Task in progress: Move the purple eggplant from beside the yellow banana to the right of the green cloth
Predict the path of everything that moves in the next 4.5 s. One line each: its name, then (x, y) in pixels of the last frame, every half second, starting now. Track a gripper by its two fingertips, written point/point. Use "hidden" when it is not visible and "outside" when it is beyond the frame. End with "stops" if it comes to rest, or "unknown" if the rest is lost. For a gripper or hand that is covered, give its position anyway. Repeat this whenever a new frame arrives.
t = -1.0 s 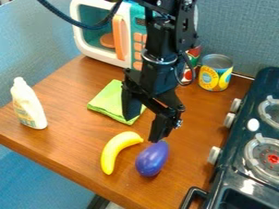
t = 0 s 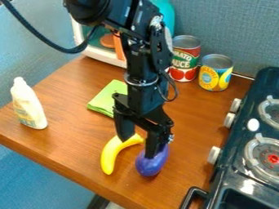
purple eggplant: (153, 159) (153, 159) (156, 161) (157, 148) (170, 124) (185, 112) (188, 110) (187, 110) stops
black robot gripper: (123, 141)/(150, 158) (133, 149)/(159, 166) (139, 161)/(163, 178) (139, 149)/(164, 167) (152, 128)/(177, 145) (167, 117)/(191, 130) (171, 115)/(195, 126) (169, 118)/(195, 128) (168, 121)/(194, 131) (161, 117)/(191, 127)

